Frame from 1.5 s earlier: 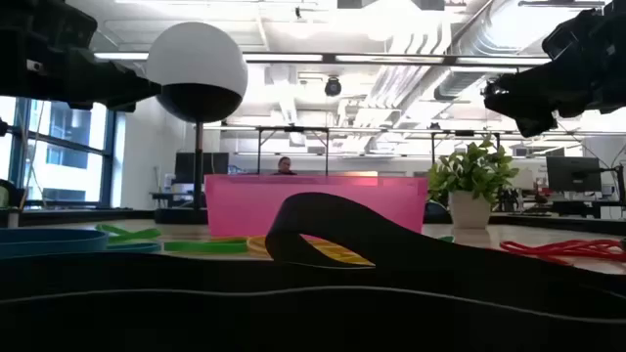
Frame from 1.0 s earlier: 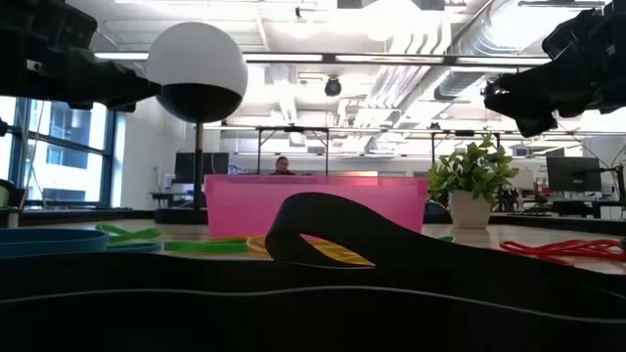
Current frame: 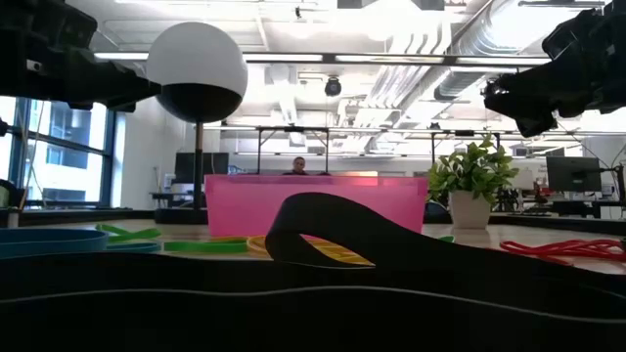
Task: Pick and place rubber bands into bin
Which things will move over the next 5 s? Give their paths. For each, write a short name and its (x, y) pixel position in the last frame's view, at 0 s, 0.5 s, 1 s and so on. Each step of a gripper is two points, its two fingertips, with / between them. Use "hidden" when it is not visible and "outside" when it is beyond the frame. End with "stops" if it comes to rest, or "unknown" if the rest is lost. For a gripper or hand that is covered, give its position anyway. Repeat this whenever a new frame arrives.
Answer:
robot's left gripper: (160, 72)/(149, 68) (160, 72)/(149, 68) (163, 75)/(155, 61) (167, 76)/(162, 61) (126, 32)/(108, 7) (125, 33)/(107, 10) (121, 62)/(103, 41) (122, 62)/(103, 41) (126, 62)/(108, 42) (127, 63)/(110, 43) (130, 63)/(113, 44)
robot's right gripper: (499, 89)/(484, 105) (499, 89)/(484, 105) (498, 87)/(483, 103) (503, 2)/(486, 38) outside outside/(471, 30) (506, 105)/(493, 130) (586, 158)/(566, 169) (610, 206)/(588, 210) outside/(606, 215) outside/(620, 253)

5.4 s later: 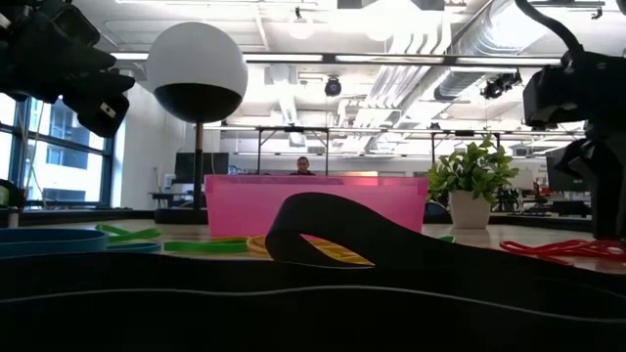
long red rubber band: (583, 249) (587, 246) (562, 207) (489, 112) (435, 27) hidden (337, 27) (351, 123) (360, 180) hidden hidden
red rubber band: (558, 250) (562, 250) (548, 235) (493, 198) (459, 180) (458, 234) stops
robot's left gripper: (130, 63)/(113, 44) (130, 63)/(113, 45) (135, 65)/(119, 47) (140, 66)/(126, 49) (139, 65)/(125, 48) (145, 68)/(133, 52) (147, 68)/(136, 53) (147, 68)/(136, 53) (147, 68)/(136, 53) (137, 62)/(122, 44) (108, 104)/(86, 89)
robot's right gripper: (623, 249)/(604, 248) outside/(619, 262) (614, 177)/(613, 177) (460, 1)/(460, 1) outside outside (358, 44)/(358, 44) (347, 142)/(347, 142) (365, 153)/(366, 153) (369, 139)/(371, 142) (387, 43)/(386, 54)

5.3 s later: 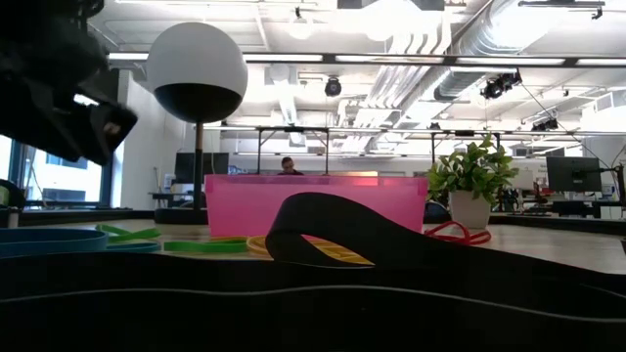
green rubber band: (128, 234) (128, 234) (128, 234) (128, 234) (146, 218) (269, 68) (285, 135) (285, 171) hidden hidden hidden
robot's left gripper: (102, 143)/(76, 138) (116, 178)/(85, 182) (112, 217)/(80, 220) (87, 224)/(82, 224) (120, 182)/(119, 182) (258, 50)/(258, 50) (273, 124)/(273, 124) (274, 161)/(274, 161) (275, 161)/(270, 162) (262, 104)/(243, 99) (211, 21)/(191, 17)

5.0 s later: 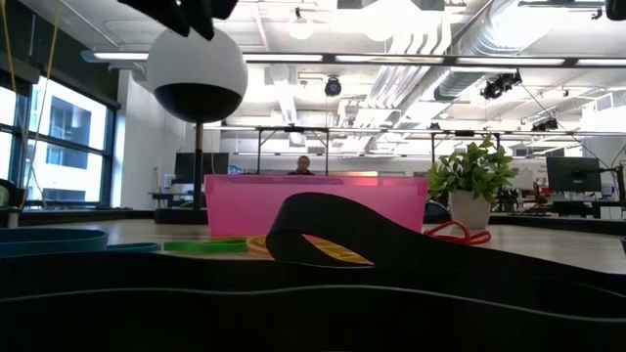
long black rubber band: hidden hidden hidden hidden hidden hidden hidden (541, 160) (440, 153) (338, 146) hidden
robot's left gripper: (211, 21)/(191, 17) (198, 38)/(179, 33) (198, 38)/(180, 33) (196, 36)/(178, 30) (188, 30)/(169, 22) (189, 30)/(170, 23) (208, 21)/(191, 14) (215, 17)/(199, 9) (229, 3)/outside stops
robot's right gripper: outside outside outside outside outside outside (624, 246)/(623, 246) (457, 70)/(457, 70) (375, 20)/(375, 20) (348, 116)/(348, 116) (351, 155)/(351, 155)

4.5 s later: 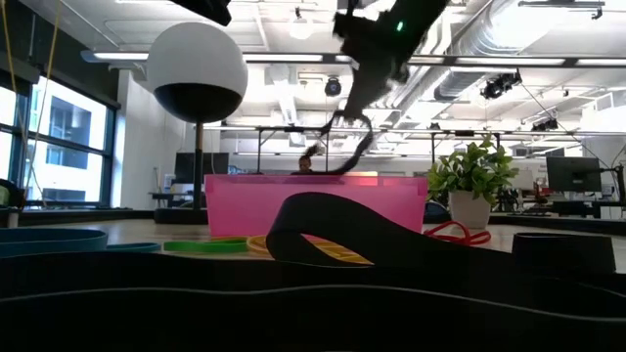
green rubber band: hidden hidden hidden hidden hidden hidden hidden hidden hidden (109, 176) (236, 116)
robot's left gripper: (228, 4)/outside (227, 5)/outside (225, 7)/outside (78, 87)/(44, 75) (23, 125)/outside (2, 205)/outside (17, 213)/outside outside outside (151, 127)/(150, 127) (252, 88)/(252, 88)
robot's right gripper: (348, 116)/(348, 116) (351, 155)/(351, 155) (356, 157)/(362, 162) (442, 97)/(428, 112) (507, 33)/(498, 48) outside/(532, 22) outside/(532, 23) (540, 3)/(532, 26) (540, 5)/(533, 27) (527, 11)/(523, 31) (523, 10)/(519, 29)

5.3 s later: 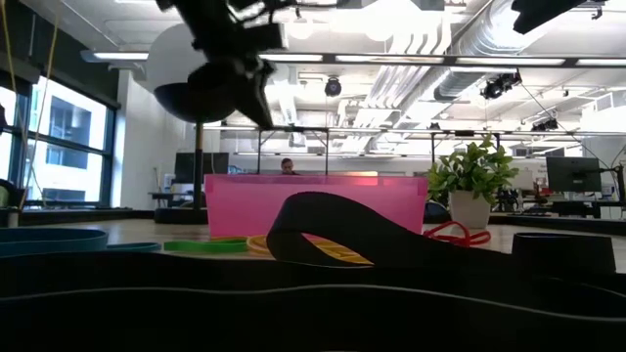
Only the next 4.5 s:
short wide black rubber band: (563, 253) (563, 253) (563, 253) (563, 253) (563, 253) (563, 253) (558, 238) (504, 161) (390, 131) (365, 165)
robot's left gripper: (272, 117)/(272, 117) (280, 165)/(280, 165) (289, 159)/(283, 163) (278, 68)/(265, 64) (222, 24)/(210, 20) (204, 23)/(192, 20) (204, 24)/(193, 21) (204, 24)/(193, 20) (210, 19)/(200, 15) (210, 18)/(200, 14)
robot's right gripper: (515, 12)/(513, 31) (508, 13)/(508, 32) (508, 17)/(508, 36) outside/(593, 134) (623, 175)/(581, 193) (598, 230)/(563, 238) (592, 274)/(572, 275) (508, 187)/(507, 187) (387, 145)/(387, 145) (359, 167)/(361, 169)

